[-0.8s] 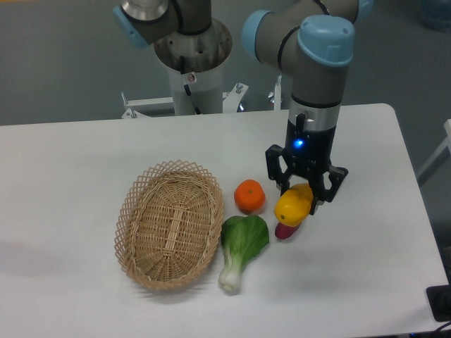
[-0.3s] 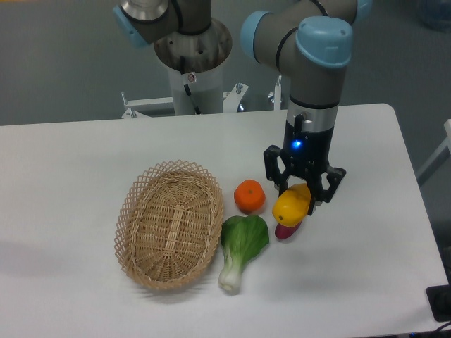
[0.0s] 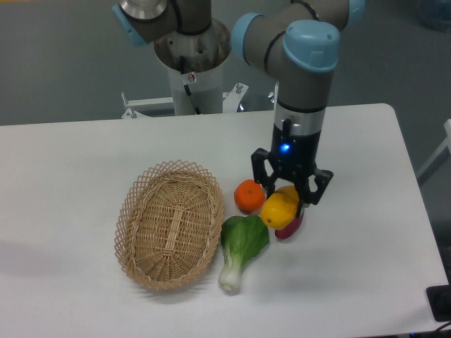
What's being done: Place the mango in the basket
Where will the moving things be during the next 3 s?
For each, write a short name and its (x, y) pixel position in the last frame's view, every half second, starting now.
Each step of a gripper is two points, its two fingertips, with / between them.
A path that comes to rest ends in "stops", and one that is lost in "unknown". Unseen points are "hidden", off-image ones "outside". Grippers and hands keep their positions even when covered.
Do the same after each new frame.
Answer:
yellow mango: (281, 206) (232, 206) (182, 220) (169, 227) (163, 236) stops
gripper: (296, 215)/(272, 206) (245, 212)/(224, 203) (196, 227)/(178, 217) (175, 236)/(158, 225) (175, 238)/(152, 222) (191, 239)/(160, 221) (271, 227)/(233, 211)

